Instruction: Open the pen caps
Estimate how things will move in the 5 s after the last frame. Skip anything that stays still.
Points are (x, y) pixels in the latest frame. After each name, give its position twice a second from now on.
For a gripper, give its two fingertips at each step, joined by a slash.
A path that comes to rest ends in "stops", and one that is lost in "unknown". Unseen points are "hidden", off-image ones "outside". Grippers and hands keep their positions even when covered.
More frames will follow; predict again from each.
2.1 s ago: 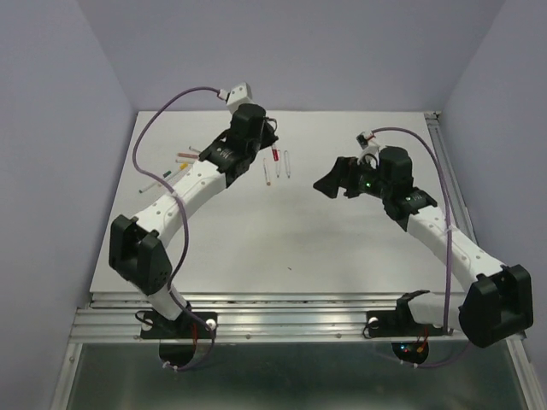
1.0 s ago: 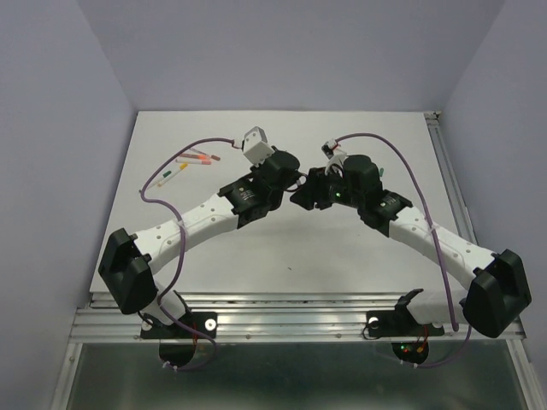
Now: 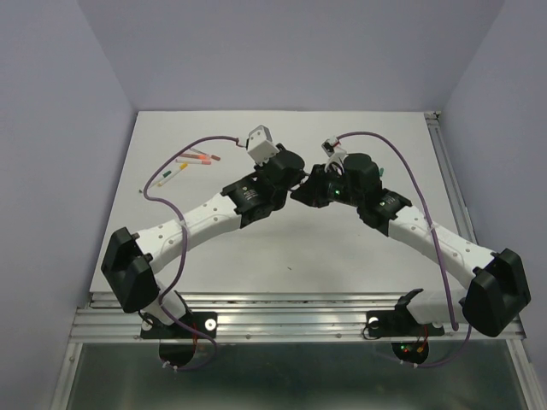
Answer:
white pen body with red tip: hidden hidden (249, 149) (251, 172) (254, 182) (263, 185) stops
red pen cap: hidden (303, 201) hidden hidden hidden (357, 196) stops
robot's left gripper: (292, 167)/(299, 163) (287, 153)/(289, 152) (244, 140)/(246, 138) (250, 177)/(253, 176) (251, 179)/(257, 178) (245, 181)/(262, 178) (218, 161)/(244, 153) (171, 167)/(197, 162) (173, 161)/(197, 161) (175, 163)/(196, 167) (174, 167)/(193, 171)
robot's right gripper: (289, 195)/(291, 195) (289, 199)/(290, 199) (297, 219)/(298, 219) (333, 184)/(336, 184) (352, 191)/(355, 192) (353, 192)/(359, 193) (345, 181)/(371, 188) (339, 175)/(366, 180) (339, 177)/(366, 182) stops

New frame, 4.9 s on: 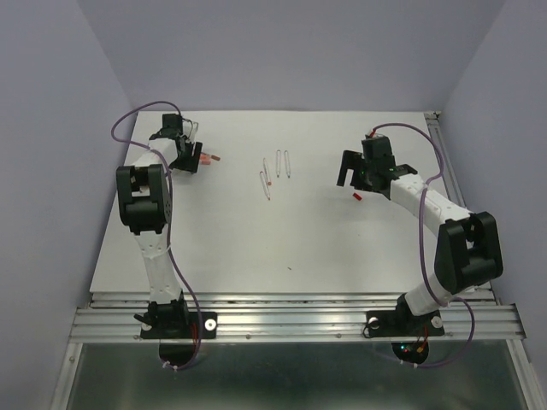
white pen body with yellow end: (171, 176) (174, 178) (183, 184) (191, 203) (242, 196) (274, 188) (278, 192) (282, 211) (297, 231) hidden hidden
yellow pen cap: hidden hidden hidden hidden hidden (269, 170) (268, 167) (260, 155) hidden hidden hidden
robot's left gripper: (174, 167)/(193, 171) (181, 169)/(193, 172) (188, 171)/(192, 171) (193, 188)/(196, 187) (235, 173)/(238, 172) (268, 175)/(271, 173) (270, 176)/(273, 174) (270, 173)/(273, 171) (237, 143)/(240, 141) (311, 173)/(314, 172) (339, 180)/(342, 180)
robot's right gripper: (341, 180)/(367, 185) (341, 181)/(367, 186) (340, 181)/(367, 186) (334, 180)/(360, 185) (285, 202)/(303, 195) (267, 216)/(281, 205) (271, 209)/(274, 207) (274, 213)/(276, 212) (292, 248)/(294, 246) (354, 191)/(357, 192) (364, 191)/(367, 192)

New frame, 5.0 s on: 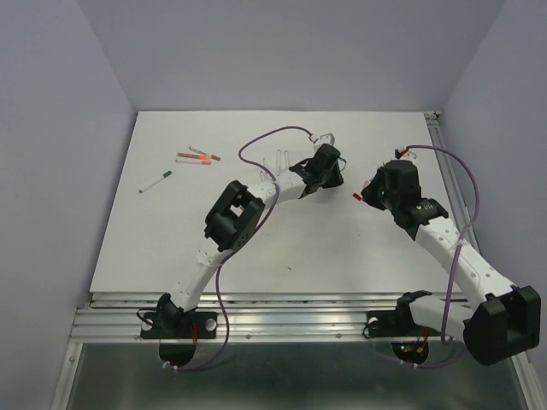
white pen body with yellow end: hidden hidden hidden (308, 184) (286, 187) (280, 187) (277, 187) stops
white pen body with green end: (153, 184) (153, 184) (153, 184) (153, 184) hidden hidden hidden (153, 184) hidden (161, 186) (172, 181)
robot's left gripper: (339, 180)/(342, 180) (329, 183)/(351, 182) (261, 148)/(287, 140) (184, 191)/(206, 175) (172, 187)/(193, 171) (156, 171)/(181, 163) (150, 161)/(175, 162) (155, 173)/(177, 177) (159, 176)/(170, 178) (168, 176)/(168, 176) (171, 171)/(171, 171)
robot's right gripper: (364, 191)/(367, 192) (364, 191)/(367, 193) (344, 193)/(347, 194) (290, 184)/(293, 184) (282, 190)/(287, 190) (273, 190)/(296, 188) (284, 193)/(308, 189) (287, 193)/(312, 189) (289, 190)/(314, 186) (292, 193)/(318, 188) (286, 202)/(308, 196)

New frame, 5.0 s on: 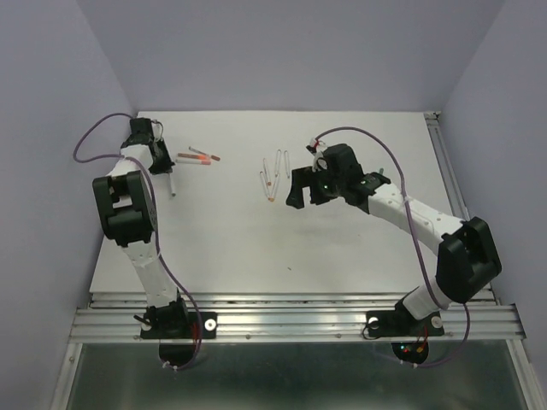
white pen body with green end: (172, 181) (243, 185) (267, 189) (272, 191) (275, 196) (276, 197) (292, 231) (315, 214) (319, 194) (295, 186) (273, 199)
green pen cap: hidden (236, 164) (258, 170) (262, 171) hidden hidden hidden hidden hidden hidden hidden
robot's left gripper: (171, 171)/(171, 171) (241, 168)/(241, 168) (260, 175)/(260, 175) (264, 178)/(264, 178) (261, 178)/(272, 170) (266, 176)/(269, 174) (253, 162)/(255, 160) (244, 158)/(247, 155) (261, 189)/(265, 187) (262, 197)/(265, 195) (261, 196)/(264, 194)
robot's right gripper: (286, 202)/(308, 196) (264, 218)/(279, 206) (258, 212)/(274, 201) (262, 198)/(266, 196) (264, 200)/(266, 199) (263, 203)/(265, 202) (283, 239)/(284, 238) (296, 242)/(298, 241) (311, 198)/(313, 198) (286, 193)/(289, 193) (274, 195)/(290, 195)

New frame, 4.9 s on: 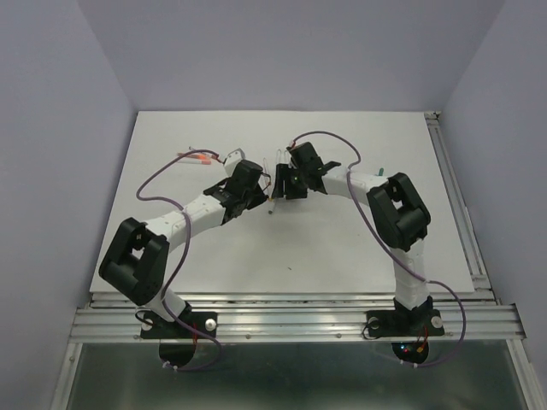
white pen with pink cap: (193, 162) (193, 162) (193, 162) (193, 162) (193, 162) (193, 162) (193, 162) (193, 162) (193, 162) (192, 163) (191, 181)
robot's left gripper: (260, 197)/(264, 195) (278, 184)/(281, 183) (329, 187)/(333, 187) (335, 197)/(341, 198) (318, 188)/(345, 190) (214, 149)/(237, 134) (184, 161)/(202, 145) (173, 170)/(189, 154) (173, 174)/(188, 158) (175, 174)/(188, 160) (177, 176)/(180, 172)
robot's right gripper: (273, 196)/(287, 197) (308, 166)/(335, 173) (361, 172)/(389, 187) (365, 175)/(393, 189) (364, 176)/(392, 189) (361, 181)/(389, 193) (360, 185)/(389, 196) stops

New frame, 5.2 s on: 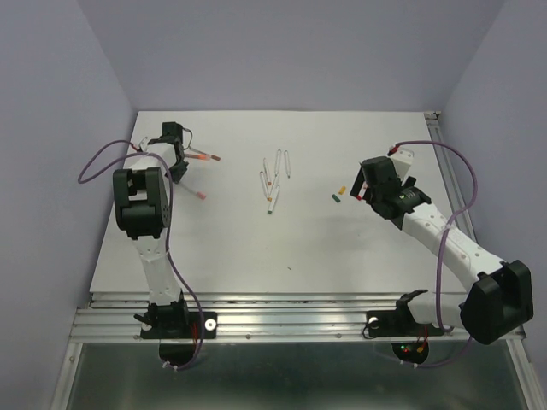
white pen with pink cap: (191, 190) (196, 201) (233, 181) (241, 178) (241, 178) (242, 177) (245, 177) (254, 182) (276, 196) hidden hidden
robot's left gripper: (177, 182)/(178, 181) (179, 187)/(180, 186) (223, 158)/(223, 158) (231, 155)/(257, 156) (234, 165)/(254, 171) (241, 172)/(250, 175) (240, 176)/(240, 176) (254, 171)/(254, 171) (274, 187)/(274, 187) (277, 188)/(277, 188) (278, 183)/(278, 183)
robot's right gripper: (363, 187)/(391, 197) (354, 185)/(383, 193) (323, 191)/(347, 189) (318, 202)/(342, 201) (321, 202)/(346, 201) (324, 202)/(349, 202) (323, 201)/(348, 200) (293, 216)/(311, 207) (279, 222)/(295, 213) (279, 215)/(284, 213) (283, 215)/(285, 214)

